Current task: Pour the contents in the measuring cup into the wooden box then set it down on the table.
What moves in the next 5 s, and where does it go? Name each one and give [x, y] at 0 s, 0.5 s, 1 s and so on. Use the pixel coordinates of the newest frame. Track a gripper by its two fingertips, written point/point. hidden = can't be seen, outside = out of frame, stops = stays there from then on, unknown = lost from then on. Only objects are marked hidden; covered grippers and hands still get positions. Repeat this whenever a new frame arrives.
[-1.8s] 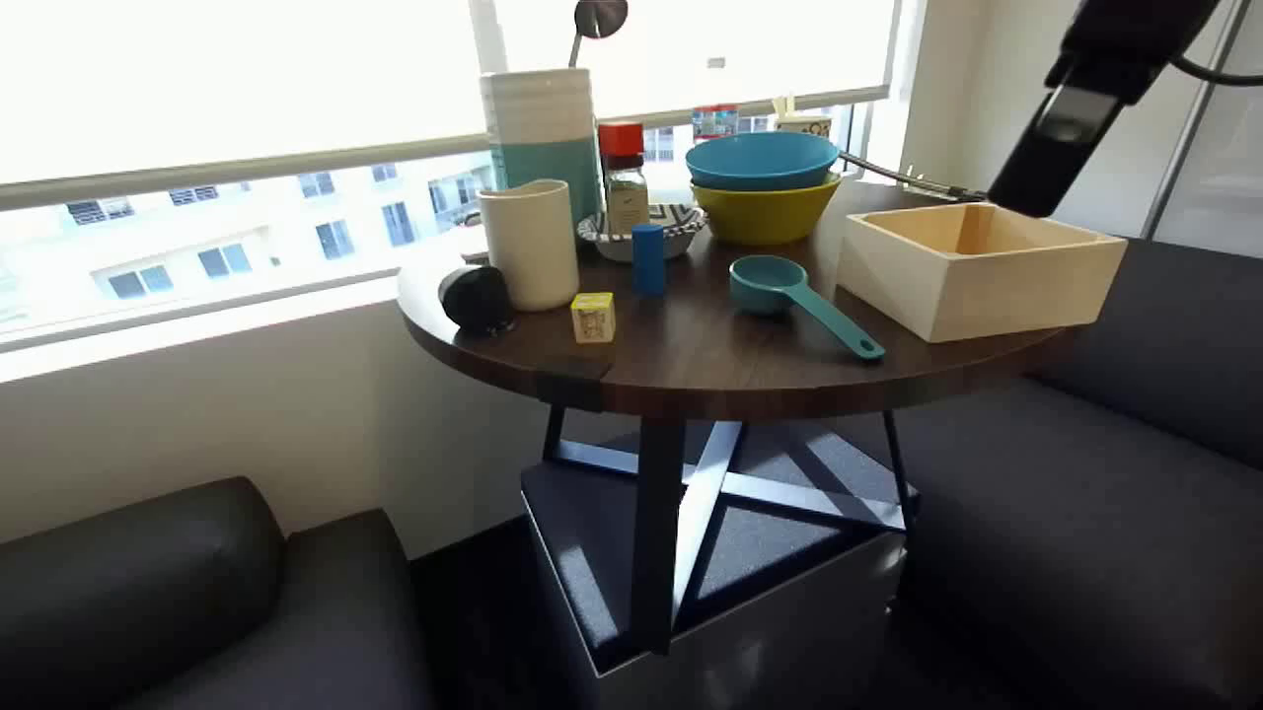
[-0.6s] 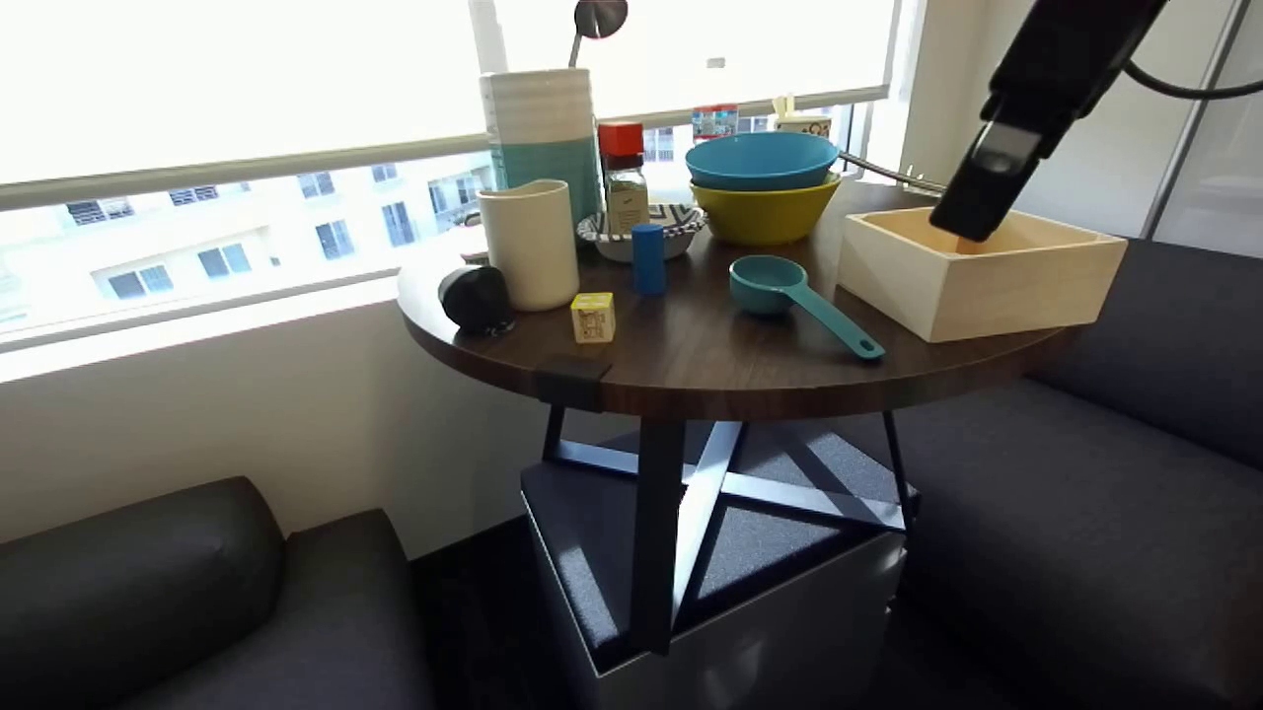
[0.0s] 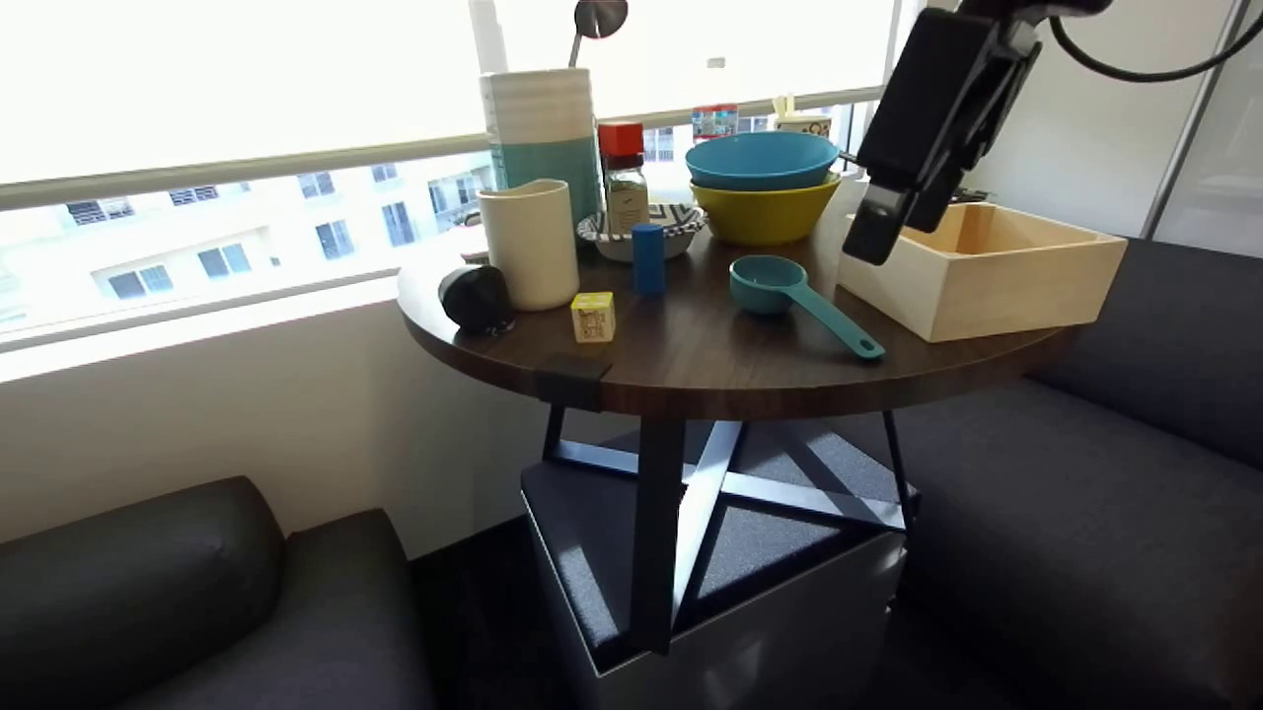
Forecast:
teal measuring cup: [793, 298] [793, 298] [793, 298] [793, 298] [793, 298] [793, 298] [793, 298] [793, 298] [793, 298] [788, 243] [855, 148]
gripper: [914, 229]/[865, 259] [878, 247]/[821, 276] [842, 245]/[783, 273] [809, 245]/[750, 274] [788, 258]/[730, 286] [775, 272]/[735, 291] [788, 262]/[729, 289] [791, 272]/[737, 297] [787, 281]/[745, 301] [780, 238]/[736, 256] [839, 136]/[796, 156]

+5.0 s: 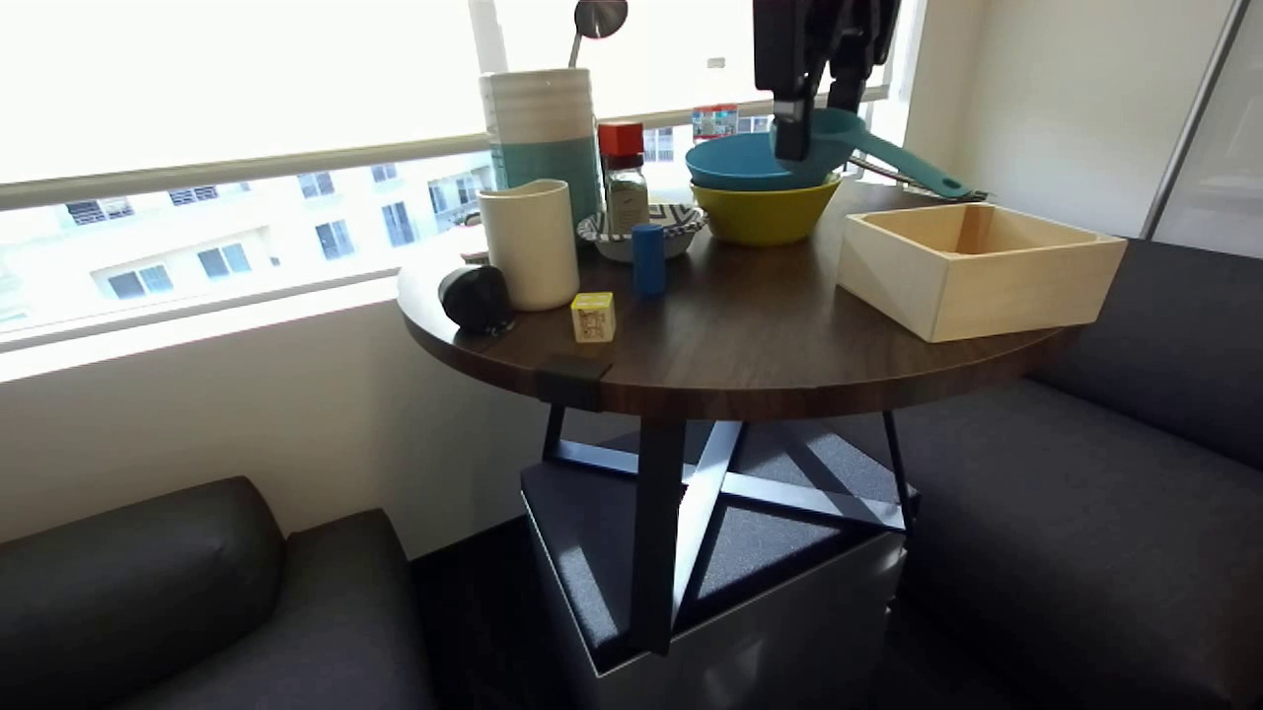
teal measuring cup: [855, 148] [951, 105] [971, 120] [990, 124] [1010, 127] [1029, 129] [1042, 110] [1034, 106] [958, 149] [980, 94] [1002, 40]
gripper: [839, 136]/[796, 156] [929, 97]/[898, 129] [938, 112]/[919, 149] [940, 118]/[922, 156] [968, 124]/[964, 173] [977, 118]/[979, 176] [991, 99]/[999, 163] [972, 95]/[988, 161] [888, 146]/[912, 210] [851, 150]/[871, 212] [919, 63]/[943, 123]

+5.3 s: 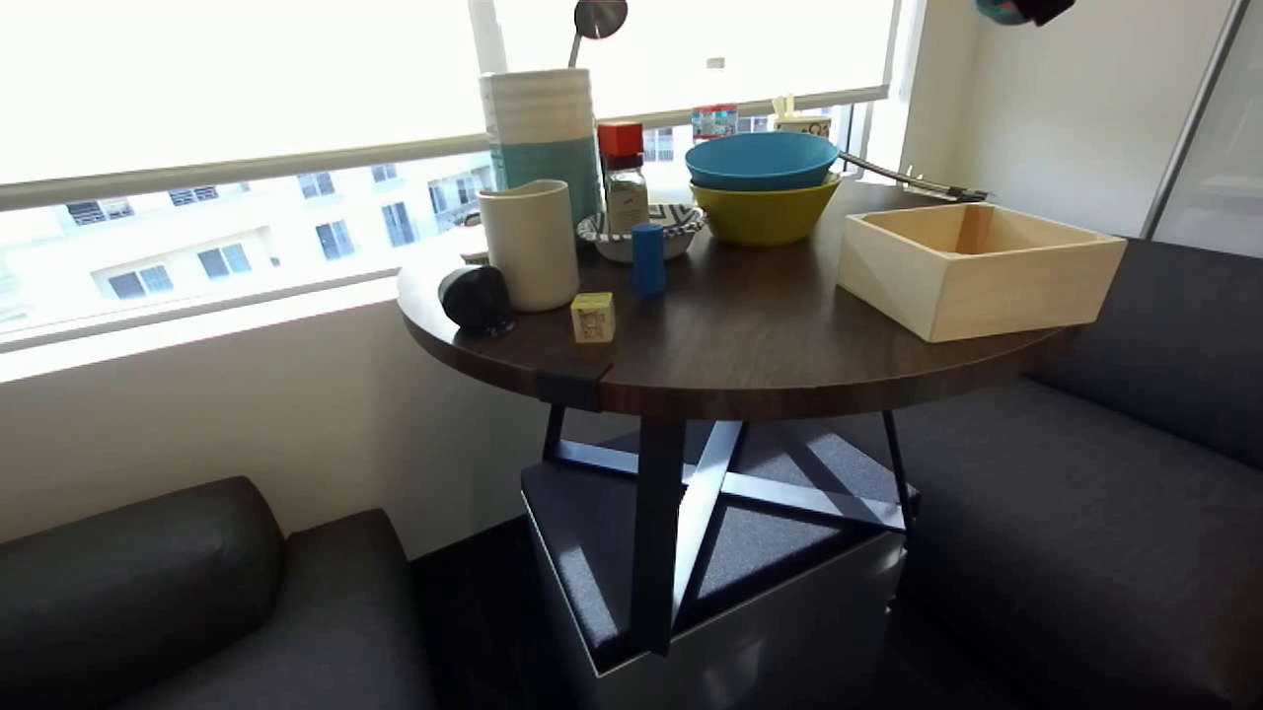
teal measuring cup: [1016, 4] [1017, 10] [1018, 16] [1026, 21] [1028, 42] [1021, 50] [1019, 22] [1032, 8] hidden hidden hidden
gripper: outside/[1051, 6] outside/[1077, 22] outside/[1054, 32] outside/[1050, 44] [997, 13]/[1047, 69] [926, 68]/[966, 126] [960, 5]/[1010, 61] outside/[1033, 23] outside/[1049, 4] outside outside

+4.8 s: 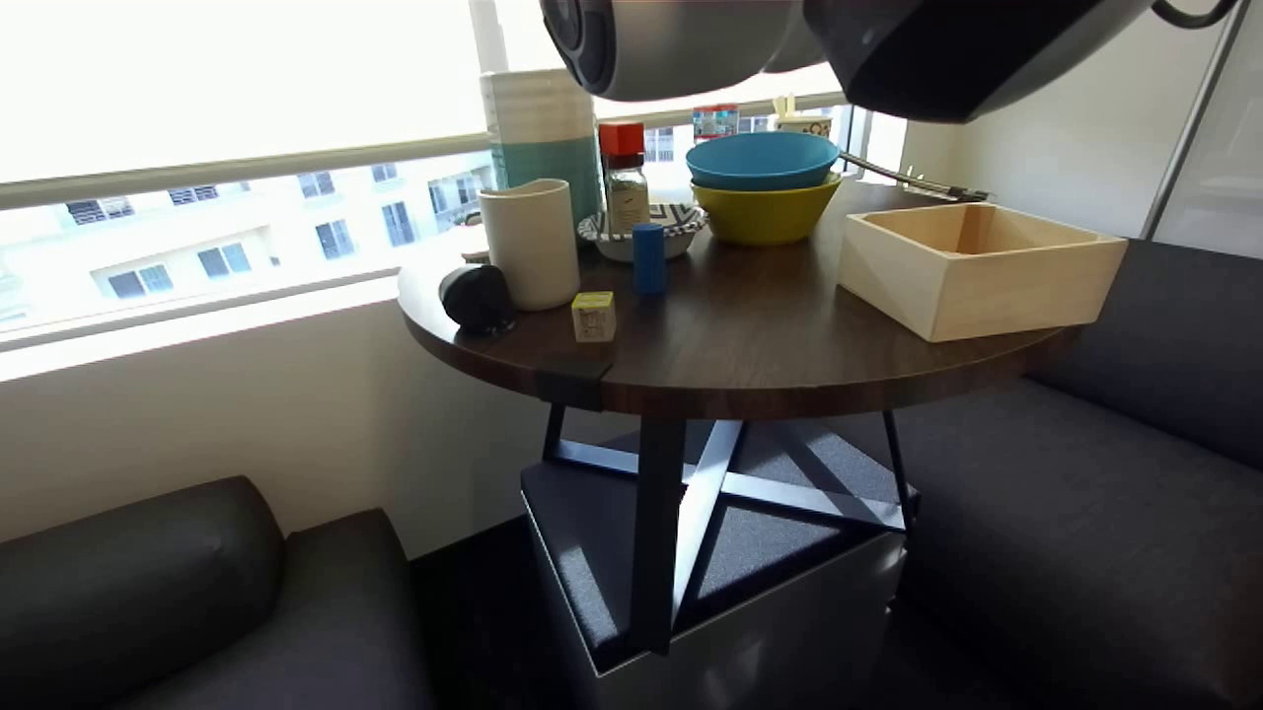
teal measuring cup: hidden hidden hidden hidden hidden hidden [1103, 10] [1098, 15] [1111, 28] [1100, 68] [1066, 124]
gripper: outside outside outside outside outside outside outside/[1115, 18] outside/[1065, 53] outside/[1071, 64] [1078, 76]/[1035, 123] [1054, 111]/[1007, 150]

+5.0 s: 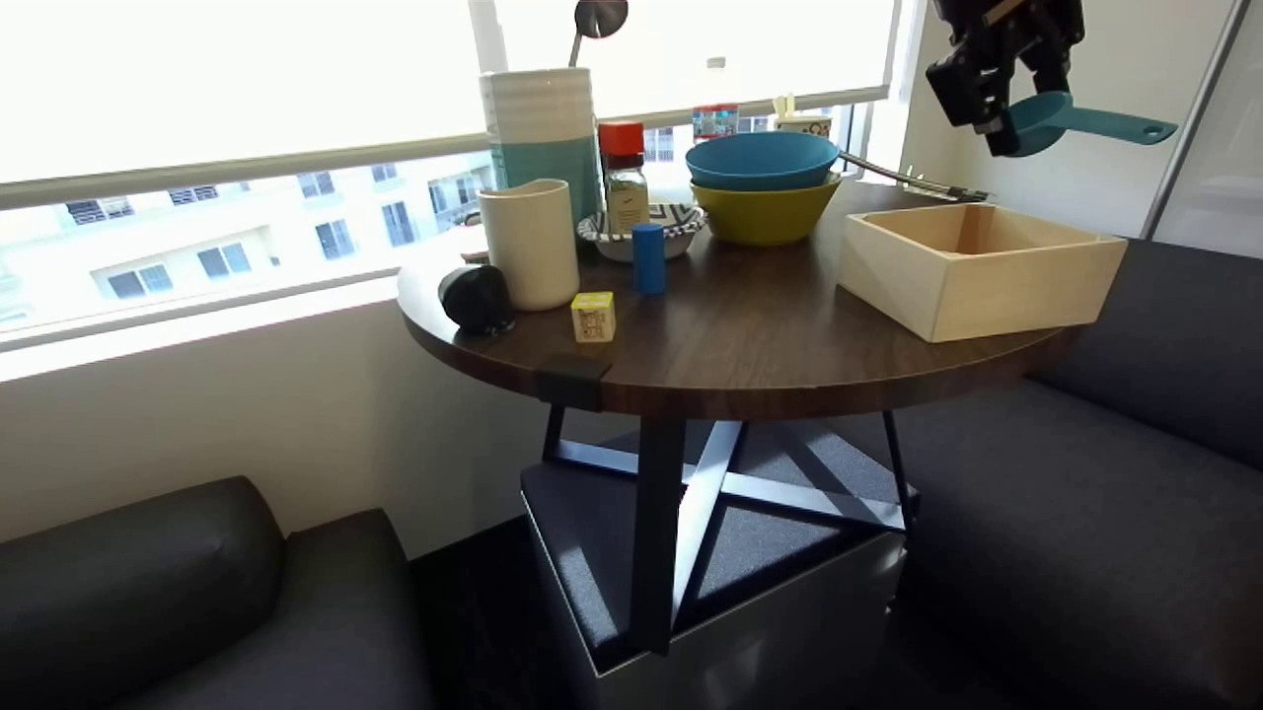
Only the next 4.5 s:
teal measuring cup: [1066, 124] [1057, 128] [1022, 157] [992, 194] [978, 199] [965, 204] [953, 209] stops
gripper: [1054, 111]/[1007, 150] [1047, 115]/[1003, 151] [1017, 155]/[980, 174] [979, 191]/[949, 205] [955, 212]/[931, 226] [955, 216]/[932, 227] [960, 202]/[927, 218] [965, 153]/[931, 166] [985, 95]/[950, 95] [1000, 51]/[966, 42]

